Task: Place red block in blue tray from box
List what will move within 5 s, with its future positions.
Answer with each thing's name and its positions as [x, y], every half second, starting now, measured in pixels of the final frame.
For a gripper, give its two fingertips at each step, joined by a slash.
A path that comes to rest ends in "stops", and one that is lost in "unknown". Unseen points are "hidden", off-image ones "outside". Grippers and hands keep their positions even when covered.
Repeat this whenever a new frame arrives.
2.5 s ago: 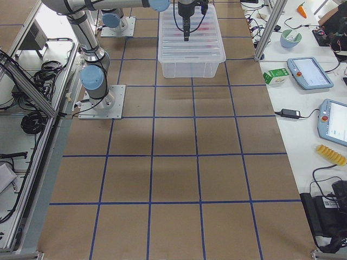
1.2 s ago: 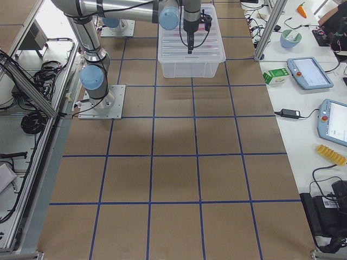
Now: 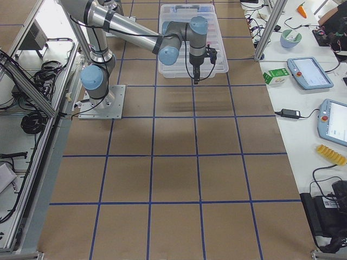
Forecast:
clear ribbed plastic lid: [192, 41] [192, 46] [192, 50] stops
robot's left gripper: outside outside outside outside/[186, 1] [182, 10]/[185, 17] [176, 19]/[181, 26] [175, 25]/[179, 32] [175, 30]/[179, 36] [177, 32]/[179, 35] [184, 21]/[186, 23] [188, 1]/[190, 3]
robot's right gripper: [195, 71]/[196, 83] [195, 83]/[196, 95] [195, 85]/[196, 97] [195, 86]/[195, 98] [196, 81]/[196, 93] [191, 50]/[192, 62] [189, 30]/[188, 41] [190, 27]/[189, 37] stops

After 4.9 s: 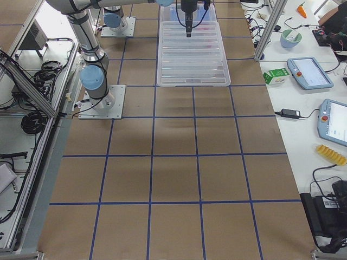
clear ribbed plastic lid: [192, 52] [192, 52] [192, 52] [192, 52] [192, 51] [192, 51] [192, 50] [192, 45] [192, 40] [191, 35] [191, 32]
robot's left gripper: [188, 3]/[190, 5] outside [184, 3]/[184, 5] [182, 9]/[182, 11] [181, 11]/[182, 13] [183, 2]/[184, 7] outside outside outside outside outside
robot's right gripper: [189, 27]/[189, 37] [189, 27]/[189, 37] [195, 42]/[196, 54] [193, 73]/[195, 87] [190, 87]/[192, 100] [189, 89]/[191, 102] [188, 88]/[189, 101] [187, 83]/[188, 96] [187, 75]/[188, 87] [186, 68]/[187, 79] [188, 64]/[189, 76]

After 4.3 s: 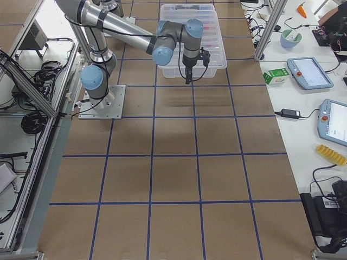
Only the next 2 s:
robot's right gripper: [187, 71]/[187, 83] [186, 66]/[187, 77] [191, 57]/[192, 69] [188, 36]/[188, 47] [188, 32]/[188, 43]

